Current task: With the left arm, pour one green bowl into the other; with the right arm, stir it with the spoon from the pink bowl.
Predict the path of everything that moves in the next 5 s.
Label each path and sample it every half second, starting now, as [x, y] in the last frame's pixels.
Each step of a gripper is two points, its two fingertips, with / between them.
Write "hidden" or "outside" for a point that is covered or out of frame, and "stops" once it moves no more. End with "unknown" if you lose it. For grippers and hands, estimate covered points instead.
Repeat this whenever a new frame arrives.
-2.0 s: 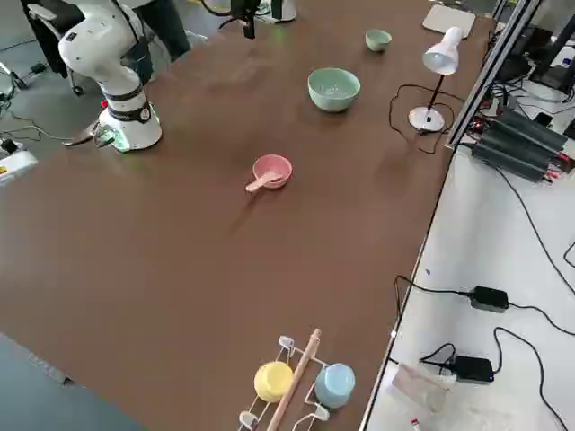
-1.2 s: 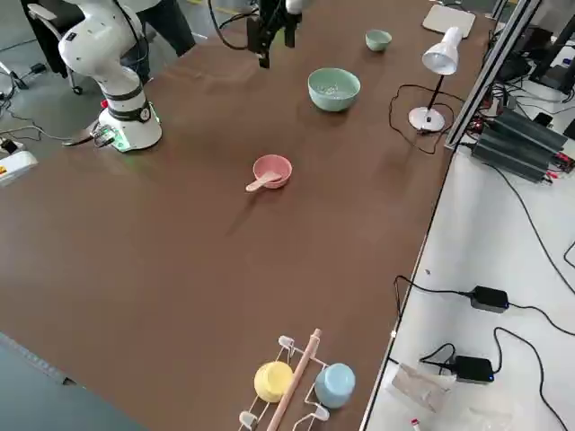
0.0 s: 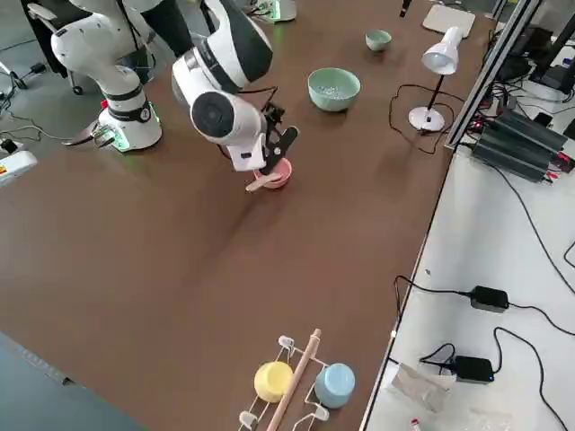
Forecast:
small green bowl: [378, 40] [378, 40] [378, 40] [379, 41] [379, 41] [380, 41] [389, 27] [401, 10] [393, 15] [385, 20] [378, 23]
robot's left gripper: [402, 14]/[404, 8] [388, 28]/[391, 22] [384, 29]/[387, 24] [381, 33]/[384, 29] [381, 35]/[383, 33] [383, 35]/[383, 35] [395, 22]/[395, 22] [402, 3]/[402, 3] outside [385, 5]/[385, 5] [372, 20]/[372, 20]
robot's right gripper: [259, 150]/[278, 122] [250, 172]/[265, 145] [252, 185]/[263, 156] [244, 197]/[256, 170] [238, 202]/[249, 177] [240, 200]/[249, 178] [248, 189]/[253, 171] [248, 193]/[252, 177] [245, 192]/[246, 182] [245, 190]/[247, 180] [250, 188]/[251, 177]

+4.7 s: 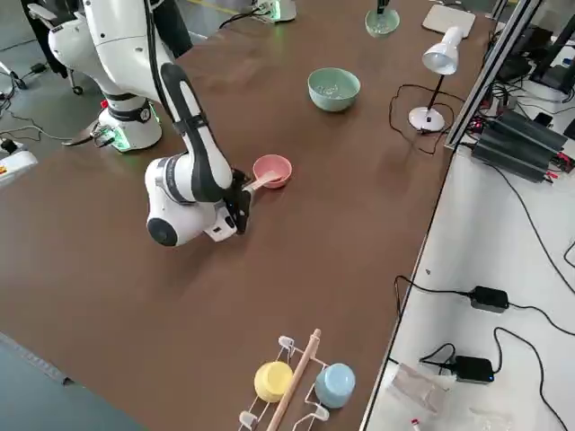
small green bowl: [382, 22] [376, 24] [370, 25] [366, 39] [360, 44] [355, 45] [357, 38] [358, 31] [369, 26] [379, 21] [386, 13]
pale pink spoon: [264, 181] [264, 181] [264, 181] [264, 179] [265, 176] [263, 172] [256, 167] [248, 163] [264, 134] [281, 106] [296, 86]
robot's left gripper: [380, 11]/[380, 10] [369, 23]/[369, 22] [364, 15]/[364, 14] [362, 29]/[361, 29] [355, 35]/[355, 34] [347, 33]/[346, 33] [348, 25]/[348, 24] [351, 20]/[351, 19] [350, 15]/[350, 14] [372, 15]/[372, 14] [382, 1]/[381, 1]
robot's right gripper: [248, 188]/[249, 178] [250, 188]/[252, 178] [251, 186]/[252, 180] [251, 185]/[252, 181] [252, 184]/[252, 182] [253, 179]/[253, 177] [247, 168]/[248, 166] [242, 159]/[243, 157] [255, 130]/[256, 128] [280, 94]/[282, 93] [298, 71]/[299, 70]

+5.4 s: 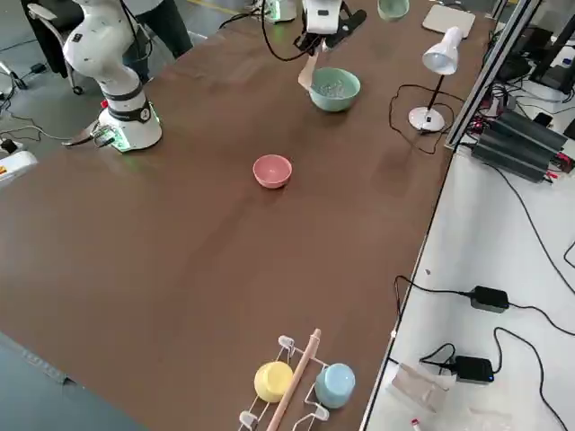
small green bowl: [393, 6] [389, 17] [385, 28] [382, 40] stops
pale pink spoon: [308, 70] [316, 67] [323, 63] [331, 60] [331, 67] [331, 73] [334, 72] [339, 70] [342, 78] [341, 76] [340, 71]
robot's left gripper: outside [391, 4]/[390, 4] [381, 20]/[381, 19] [380, 31]/[380, 30] [378, 34]/[378, 33] [377, 36]/[377, 34] [381, 34]/[379, 28] outside outside outside outside
robot's right gripper: [310, 54]/[312, 53] [322, 36]/[323, 35] [330, 28]/[331, 27] [331, 42]/[333, 41] [330, 54]/[332, 53] [332, 57]/[333, 57] [327, 56]/[328, 55] [337, 49]/[338, 48] [344, 64]/[346, 63] [335, 67]/[336, 66] [344, 53]/[345, 53]

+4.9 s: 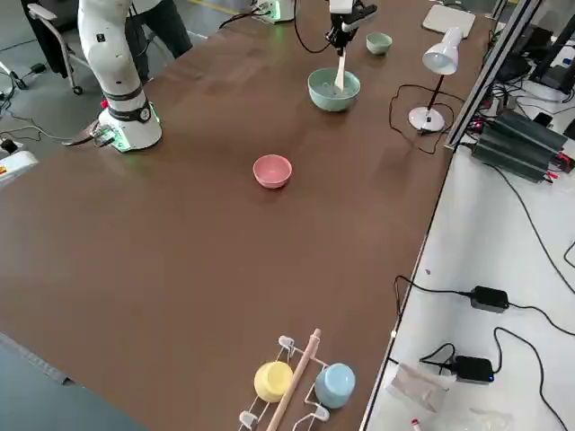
pale pink spoon: [341, 73] [338, 63] [336, 54] [333, 45] [327, 59] [320, 74] [307, 90] [294, 106] [280, 121] [266, 137] [258, 149]
robot's right gripper: [341, 55]/[342, 55] [346, 59]/[347, 59] [336, 57]/[337, 56] [335, 23]/[337, 22] [336, 27]/[337, 26] [320, 60]/[321, 58] [311, 73]/[312, 71] [291, 95]/[292, 93] [271, 115]/[272, 113] [263, 124]/[264, 122] [262, 141]/[262, 139]

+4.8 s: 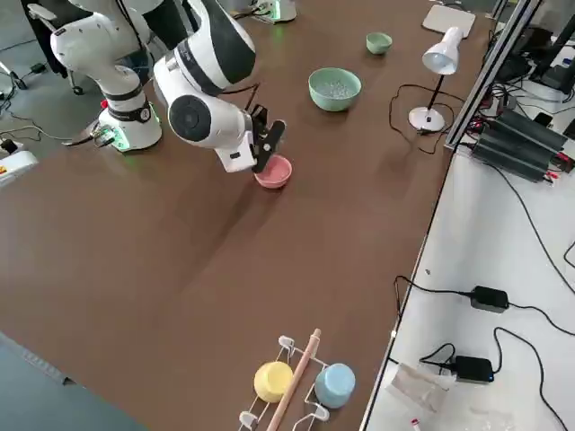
pale pink spoon: [258, 146] [259, 153] [260, 160] [261, 165] [261, 167] [262, 169] [263, 172] [263, 176] [264, 180] stops
robot's right gripper: [261, 135]/[262, 133] [261, 146]/[262, 144] [259, 157]/[260, 155] [253, 167]/[253, 165] [253, 168]/[254, 167] [254, 169]/[254, 168] [253, 172]/[255, 169] [253, 178]/[257, 167] [253, 187]/[260, 171] [252, 195]/[262, 169] [257, 196]/[268, 169]

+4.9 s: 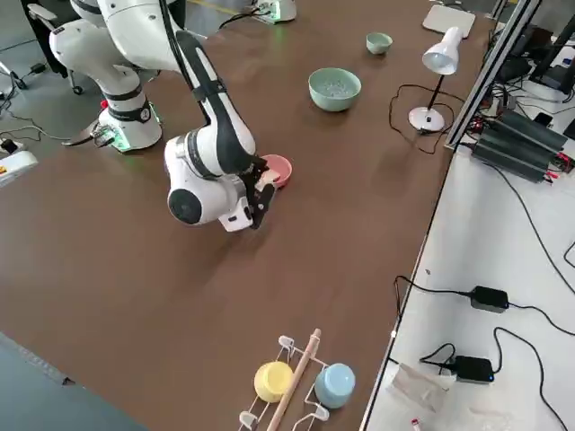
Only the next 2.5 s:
robot's right gripper: [255, 196]/[266, 169] [262, 188]/[278, 159] [269, 162]/[288, 133] [287, 97]/[308, 73] [277, 58]/[300, 38] [270, 33]/[293, 16]

